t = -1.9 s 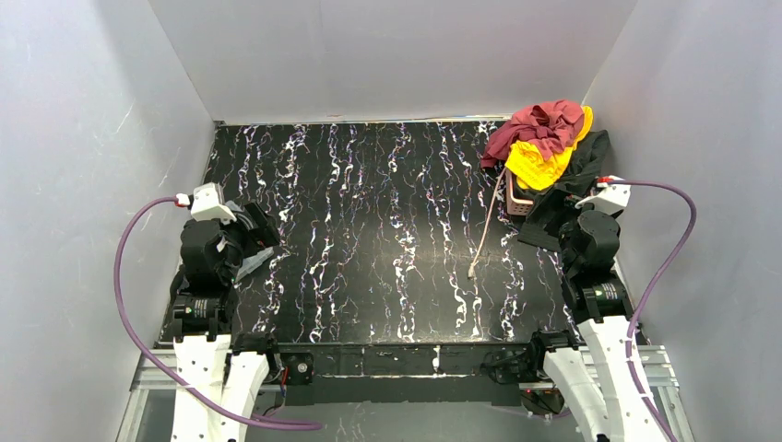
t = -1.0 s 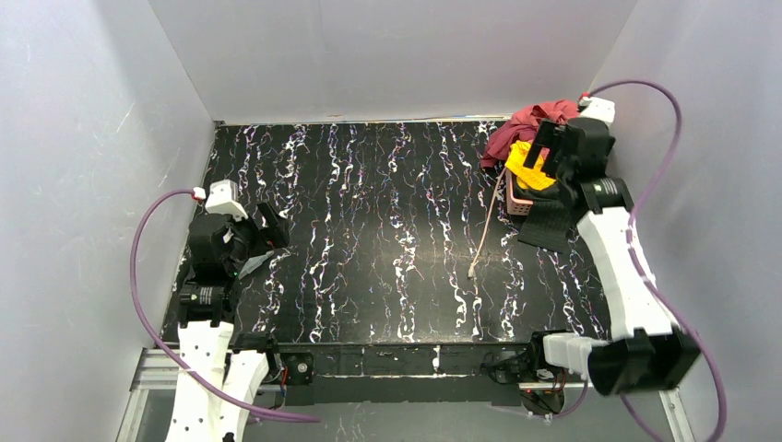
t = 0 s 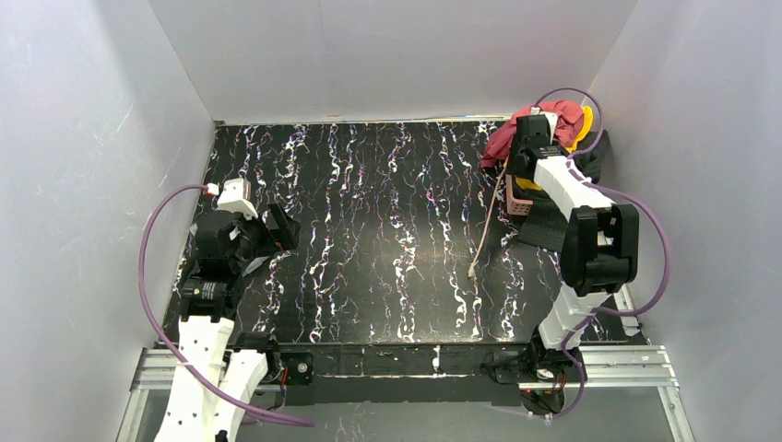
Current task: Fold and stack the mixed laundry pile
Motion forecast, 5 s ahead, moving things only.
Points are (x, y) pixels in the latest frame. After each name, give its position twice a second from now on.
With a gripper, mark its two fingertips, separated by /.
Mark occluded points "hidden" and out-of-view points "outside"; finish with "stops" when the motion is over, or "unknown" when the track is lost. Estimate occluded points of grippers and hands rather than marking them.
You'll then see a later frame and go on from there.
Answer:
coral red t-shirt: (547, 125) (538, 126) (526, 128) (505, 136) (501, 138) (502, 140) (502, 140) (502, 140) (501, 139) (501, 130) (472, 102)
maroon garment: (511, 138) (505, 144) (496, 166) (483, 178) (480, 181) (480, 180) (481, 179) stops
black garment: (566, 193) (563, 199) (577, 225) (577, 227) (579, 226) (580, 225) (584, 218) stops
pink laundry basket: (539, 178) (536, 184) (540, 205) stops
beige drawstring cord: (487, 223) (489, 219) (503, 228) stops
robot's left gripper: (265, 228)/(299, 223) (267, 228)/(301, 223) (268, 228)/(302, 224) (269, 228)/(302, 224) (269, 228)/(303, 224) (269, 228)/(303, 224) (270, 228)/(304, 224) (271, 228)/(305, 225) (277, 249)/(309, 241) (257, 270)/(290, 258) (244, 254)/(276, 239)
robot's right gripper: (518, 169)/(539, 174) (539, 157)/(540, 157) (580, 122)/(582, 122) (572, 126)/(573, 127) (549, 165)/(551, 165) (549, 174)/(552, 175) (532, 112)/(569, 123) (486, 149)/(514, 148) (499, 144)/(500, 144) (507, 101)/(507, 101) (504, 7)/(504, 7)

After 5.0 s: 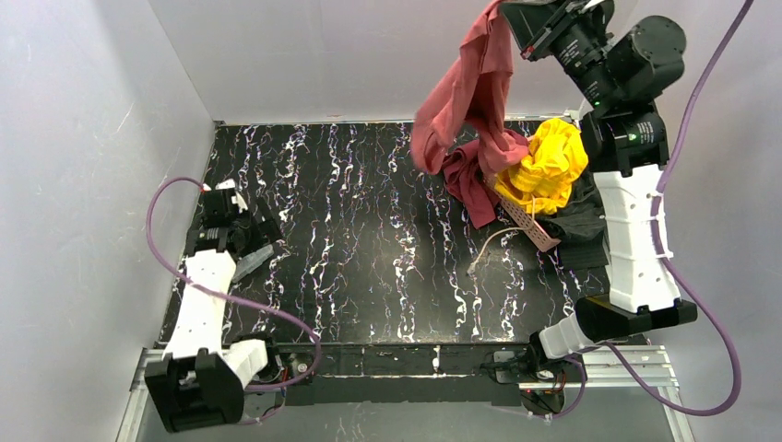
coral red t-shirt: (469, 100) (429, 229) (426, 283) (419, 288) (409, 284) (395, 272) (383, 259) (374, 247) (369, 238) (369, 233) (369, 228)
maroon garment: (478, 173) (487, 169) (485, 169) (486, 169) (484, 168) (481, 168) (496, 168) (526, 168) (546, 167) (555, 166) (564, 165)
robot's left gripper: (246, 250)/(279, 235) (299, 231)/(326, 232) (337, 265)/(358, 266) (344, 274)/(366, 270) (372, 297)/(399, 295) (382, 292)/(382, 292) (337, 230)/(345, 229) (342, 259)/(367, 262) (376, 300)/(399, 311) (392, 302)/(398, 306) (333, 234)/(333, 234)
robot's right gripper: (503, 2)/(503, 2) (474, 66)/(474, 66) (408, 225)/(408, 225) (368, 187)/(403, 179) (441, 183)/(473, 179) (461, 181)/(462, 181) (499, 94)/(499, 94) (586, 122)/(586, 122) (557, 162)/(596, 175) (524, 171)/(561, 184) (440, 214)/(468, 213)

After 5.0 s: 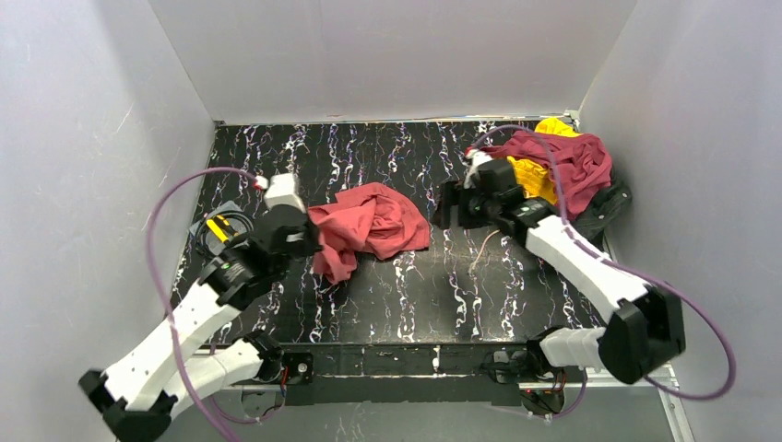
coral red t-shirt: (369, 227) (359, 207) (348, 187) (338, 167) (369, 218) (382, 242) (382, 242) (382, 242) (382, 242) (402, 228) (374, 146)
robot's left gripper: (322, 230)/(322, 230) (300, 246)/(300, 246) (308, 246)/(308, 246) (222, 112)/(222, 112) (244, 136)/(252, 130) (311, 239)/(331, 232) (329, 307)/(351, 308) (345, 308)/(364, 313) (352, 313)/(359, 314) (338, 251)/(338, 251) (232, 77)/(232, 77)
robot's right gripper: (432, 218)/(461, 217) (420, 239)/(439, 238) (416, 242)/(416, 242) (464, 119)/(464, 119) (519, 153)/(519, 153) (502, 232)/(502, 232) (497, 227)/(497, 227) (495, 226)/(495, 226) (496, 226)/(496, 226) (493, 199)/(493, 199) (518, 93)/(518, 93)

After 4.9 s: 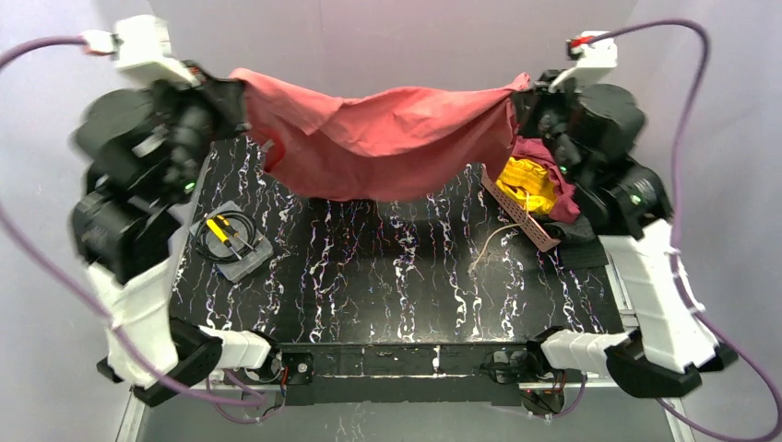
coral red t-shirt: (376, 138) (358, 199) (371, 234) (354, 126) (370, 181) (376, 212) stops
beige drawstring cord: (499, 232) (499, 232) (499, 232) (488, 213) stops
robot's left gripper: (239, 78)/(239, 78) (171, 108)/(171, 108) (304, 78)/(304, 78) outside (300, 269)/(313, 266) (296, 317)/(319, 302) (293, 316)/(312, 298) (289, 296)/(313, 274) (283, 290)/(311, 270) (290, 286)/(317, 267) (305, 246)/(330, 230)
robot's right gripper: (515, 93)/(515, 93) (556, 118)/(556, 118) (477, 133)/(477, 133) (482, 62)/(482, 62) (473, 247)/(500, 249) (465, 253)/(491, 256) (459, 266)/(481, 268) (392, 299)/(410, 292) (358, 310)/(372, 303) (365, 299)/(365, 299) (384, 271)/(384, 271)

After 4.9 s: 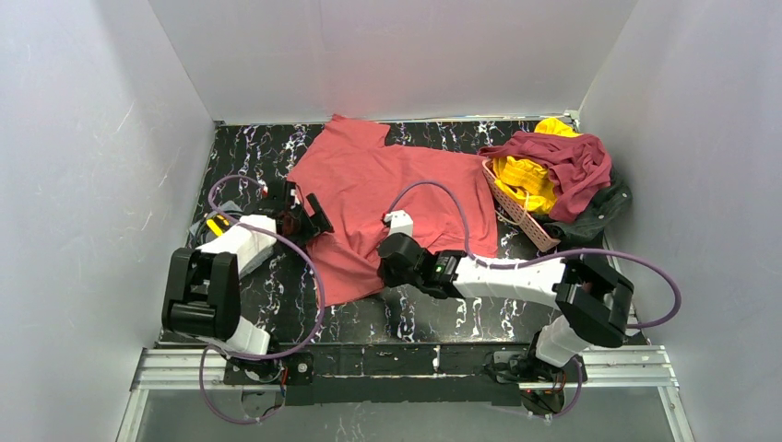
coral red t-shirt: (380, 208) (379, 208) (379, 208) (379, 208) (378, 208) (373, 216) (372, 217) (371, 218) (370, 219) (372, 225) (375, 229)
robot's left gripper: (307, 248)/(332, 232) (308, 296)/(334, 284) (309, 307)/(329, 301) (327, 301)/(327, 301) (304, 276)/(304, 276) (260, 286)/(260, 286) (251, 294)/(251, 294) (253, 295)/(253, 295) (253, 296)/(253, 296) (245, 307)/(245, 307) (258, 312)/(258, 312)
robot's right gripper: (379, 272)/(379, 272) (377, 277)/(389, 275) (376, 279)/(398, 275) (387, 269)/(414, 265) (463, 252)/(495, 257) (485, 253)/(501, 255) (474, 244)/(493, 246) (469, 247)/(490, 253) (478, 251)/(478, 251) (495, 276)/(495, 276) (503, 298)/(503, 298)

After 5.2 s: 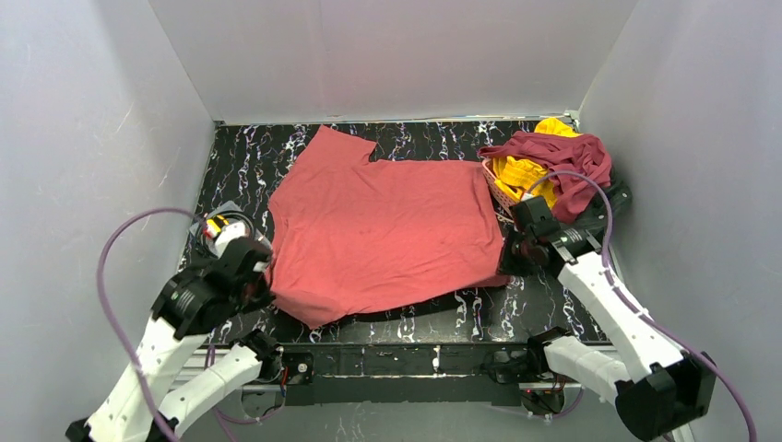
coral red t-shirt: (376, 228) (379, 216) (379, 213) (379, 211) (379, 211) (379, 211) (380, 212) (391, 221) stops
robot's left gripper: (269, 291)/(269, 291) (288, 229)/(288, 229) (286, 200)/(286, 200) (283, 190)/(283, 190) (282, 182)/(306, 174) (296, 239)/(317, 226) (300, 251)/(320, 237) (297, 268)/(317, 253) (283, 280)/(304, 263) (270, 277)/(286, 264) (271, 287)/(280, 279)
robot's right gripper: (499, 270)/(499, 270) (491, 220)/(491, 220) (489, 215)/(489, 215) (489, 213)/(489, 213) (462, 195)/(490, 197) (437, 232)/(462, 234) (446, 253)/(473, 256) (470, 268)/(499, 277) (474, 264)/(505, 273) (455, 257)/(476, 260) (450, 260)/(468, 263)

